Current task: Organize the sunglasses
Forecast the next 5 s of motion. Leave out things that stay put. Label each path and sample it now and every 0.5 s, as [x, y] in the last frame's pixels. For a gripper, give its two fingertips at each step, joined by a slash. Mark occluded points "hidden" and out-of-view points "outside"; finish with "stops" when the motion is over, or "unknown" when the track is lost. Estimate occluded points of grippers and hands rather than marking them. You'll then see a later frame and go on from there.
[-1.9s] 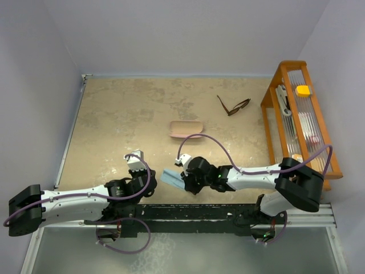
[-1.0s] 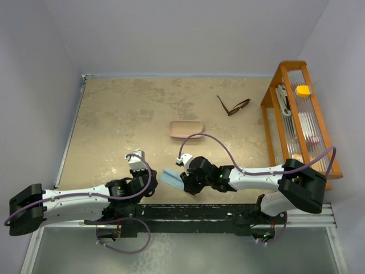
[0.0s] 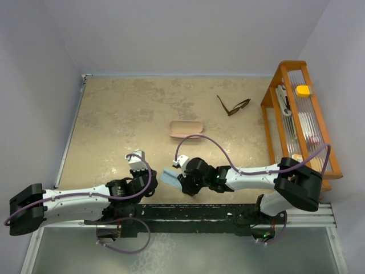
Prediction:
robot's right gripper: [183, 191]/[185, 188] [183, 189]/[183, 188] [184, 187]/[184, 187] [185, 185]/[185, 185] [188, 180]/[188, 180] [184, 179]/[186, 177] [183, 187]/[186, 183] stops

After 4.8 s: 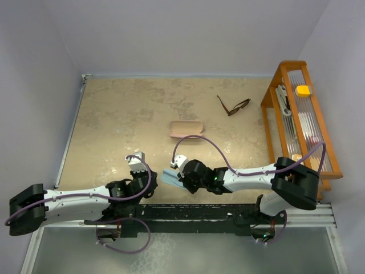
robot's left gripper: [155, 173]/[156, 173] [155, 173]/[156, 173] [155, 174]/[156, 173] [155, 174]/[156, 174] [155, 174]/[156, 173] [155, 174]/[157, 173] [155, 174]/[157, 174] [157, 175]/[159, 175] [165, 175]/[166, 175] [171, 175]/[171, 175] [167, 178]/[168, 178]
robot's right gripper: [184, 186]/[184, 186] [184, 189]/[185, 186] [185, 189]/[185, 188] [184, 187]/[184, 187] [186, 182]/[186, 182] [187, 172]/[187, 172] [191, 161]/[191, 161] [190, 156]/[190, 156] [186, 159]/[186, 159] [185, 164]/[185, 164] [176, 168]/[176, 168]

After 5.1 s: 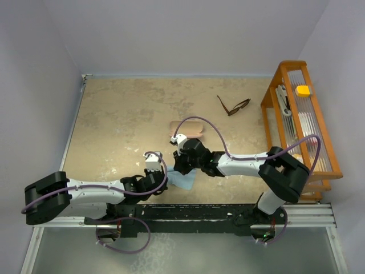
robot's right gripper: [174, 168]/[174, 168] [168, 169]/[168, 169] [168, 168]/[168, 168] [167, 162]/[167, 162] [168, 160]/[168, 160] [172, 164]/[173, 163] [178, 162]/[179, 162] [180, 165]/[180, 165] [184, 167]/[184, 167] [183, 161]/[183, 161] [186, 158]/[186, 158]

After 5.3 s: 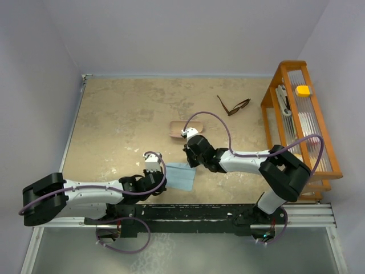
robot's left gripper: [165, 180]/[166, 180] [172, 172]/[173, 173] [169, 177]/[169, 177] [169, 181]/[170, 181] [167, 185]/[169, 185] [165, 171]/[169, 171] [159, 166]/[164, 166] [160, 165]/[165, 165] [161, 165]/[166, 165] [163, 164]/[167, 165] [164, 164]/[166, 164]

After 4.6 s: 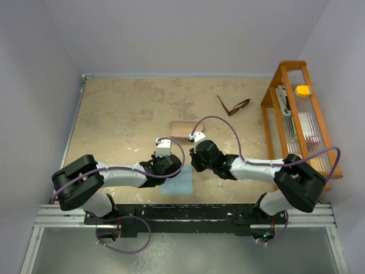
robot's left gripper: [163, 164]/[167, 164] [165, 164]/[166, 164] [165, 165]/[166, 166] [166, 166]/[167, 166] [165, 166]/[166, 166] [165, 167]/[166, 167] [165, 167]/[166, 167] [165, 167]/[165, 167] [165, 168]/[166, 168] [167, 169]/[167, 169] [166, 172]/[166, 172]
robot's right gripper: [192, 163]/[192, 162] [191, 163]/[192, 162] [190, 164]/[191, 163] [188, 166]/[191, 164] [188, 165]/[190, 164] [186, 166]/[188, 165] [187, 166]/[187, 166] [186, 166]/[186, 166] [184, 166]/[184, 166] [187, 171]/[187, 171] [187, 173]/[187, 173]

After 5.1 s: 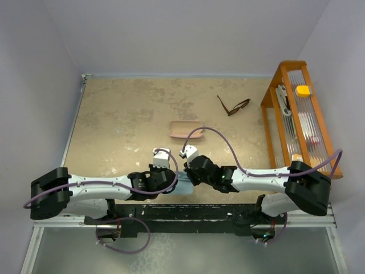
robot's left gripper: [166, 173]/[167, 173] [166, 172]/[166, 173] [165, 172]/[166, 172] [165, 172]/[166, 172] [165, 175]/[165, 175] [165, 178]/[165, 178] [165, 179]/[165, 179] [165, 180]/[165, 180] [163, 181]/[164, 181] stops
robot's right gripper: [187, 175]/[187, 175] [187, 175]/[187, 175] [187, 172]/[187, 172] [186, 172]/[186, 172] [186, 176]/[186, 176] [186, 179]/[186, 179] [187, 179]/[187, 179] [186, 181]/[186, 181] [187, 184]/[187, 184] stops

